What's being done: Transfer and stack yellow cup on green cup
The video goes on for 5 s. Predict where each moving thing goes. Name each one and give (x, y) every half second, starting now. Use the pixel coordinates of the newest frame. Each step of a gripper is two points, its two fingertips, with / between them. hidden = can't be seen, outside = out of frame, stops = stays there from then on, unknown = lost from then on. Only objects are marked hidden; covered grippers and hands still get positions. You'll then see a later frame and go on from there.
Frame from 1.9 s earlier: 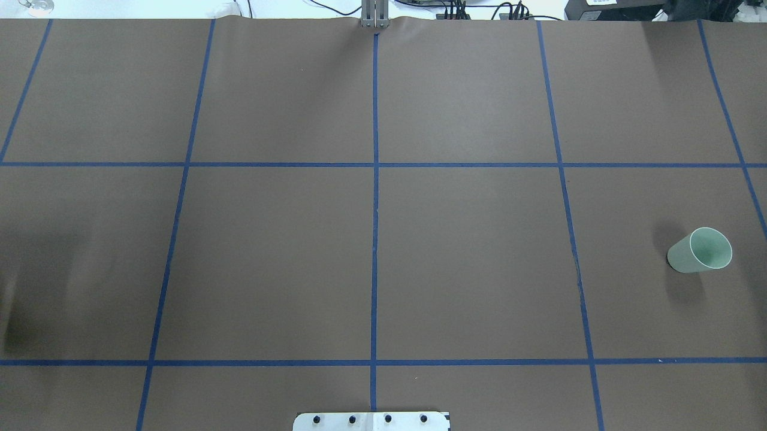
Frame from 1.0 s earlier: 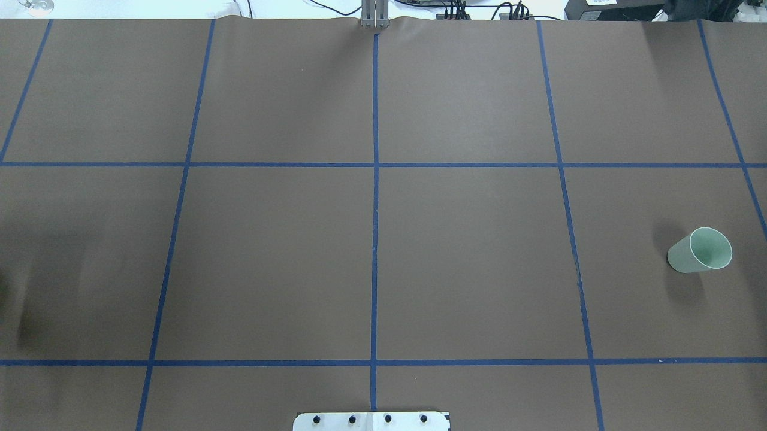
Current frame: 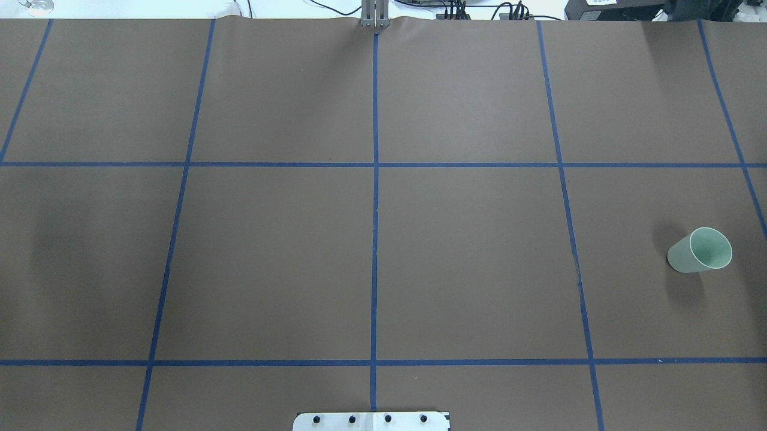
yellow cup: hidden hidden hidden hidden hidden hidden hidden hidden (31, 37) (122, 91) (217, 151)
robot's left gripper: outside outside outside outside outside outside outside outside (35, 32)/(57, 58) (149, 90)/(161, 122) (247, 152)/(252, 187)
robot's right gripper: outside outside outside outside outside outside outside outside outside (715, 88)/(747, 93) (587, 60)/(622, 74)

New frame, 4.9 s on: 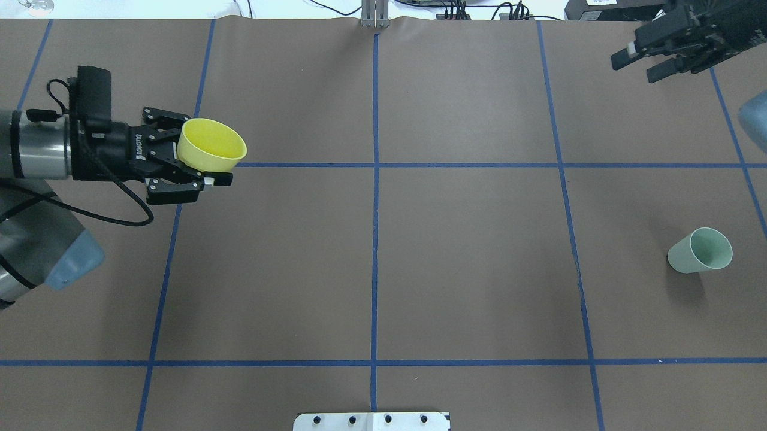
yellow cup: (211, 147) (246, 168) (269, 178) (268, 186) (272, 199) (276, 203) (277, 202) (277, 201) (278, 203) stops
robot's left gripper: (235, 144)/(240, 179) (274, 169)/(276, 205) (296, 169)/(295, 211) (296, 172)/(292, 217) (305, 188)/(300, 235) (307, 188)/(303, 235) (307, 187)/(303, 234) (307, 186)/(304, 233) (308, 188)/(304, 234) stops
robot's right gripper: (611, 64)/(644, 76) (481, 63)/(523, 84) (375, 72)/(432, 101) (327, 90)/(391, 123) (294, 126)/(360, 155) (281, 145)/(347, 171) (272, 175)/(338, 196) (273, 199)/(340, 219) (281, 203)/(340, 220) (286, 209)/(335, 222) (294, 214)/(322, 222)

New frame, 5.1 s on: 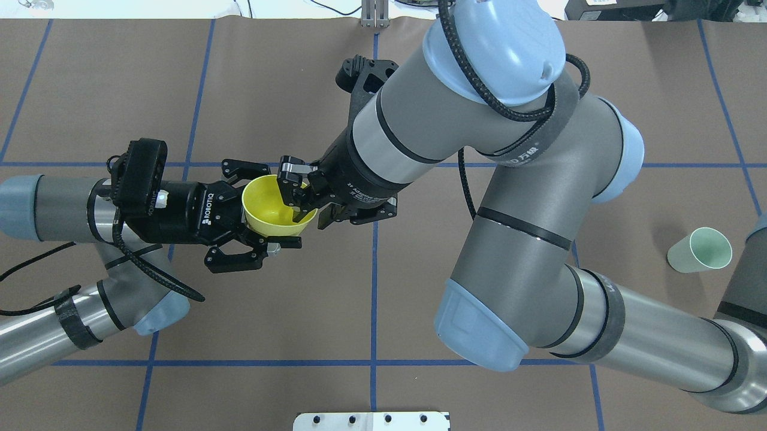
yellow cup: (278, 208) (278, 209) (278, 210) (279, 212) (280, 213) (285, 210) (305, 207) (340, 173) (382, 144) (426, 125) (470, 106)
robot's left gripper: (309, 193)/(306, 239) (309, 194)/(306, 240) (311, 196)/(307, 243) (310, 195)/(306, 247) (307, 191)/(300, 255) (306, 192)/(300, 256) (305, 192)/(299, 256) (304, 192)/(298, 255) (276, 150)/(280, 205) (198, 77)/(220, 115) (119, 49)/(150, 81)
robot's right gripper: (294, 214)/(321, 222) (303, 217)/(314, 220) (305, 217)/(308, 217) (306, 216)/(309, 217) (308, 216)/(310, 217) (311, 215)/(313, 216) (330, 207)/(333, 208) (364, 176)/(367, 177) (409, 137)/(411, 138) (452, 111)/(454, 112) (502, 103)/(505, 104)

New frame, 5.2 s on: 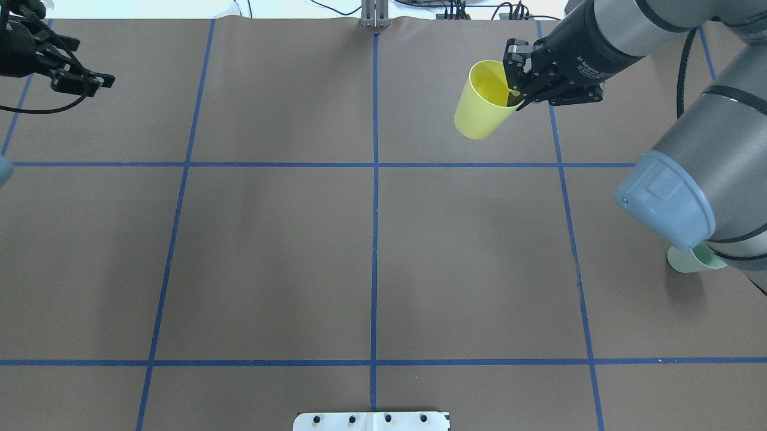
yellow cup: (487, 99) (534, 129) (599, 148) (685, 171) (717, 203) (726, 213) (732, 220) (737, 226) (734, 228) (732, 229) (716, 246)
robot's left gripper: (83, 48)/(114, 81) outside outside outside outside outside outside stops
robot's right gripper: (512, 103)/(515, 104) (553, 127)/(556, 127) (616, 143)/(619, 142) (698, 163)/(700, 162) (734, 195)/(735, 195) (749, 214)/(750, 214) (756, 221)/(758, 221) (755, 220)/(757, 219) (753, 220)/(754, 220) (750, 223)/(751, 222) (747, 224)/(752, 222)

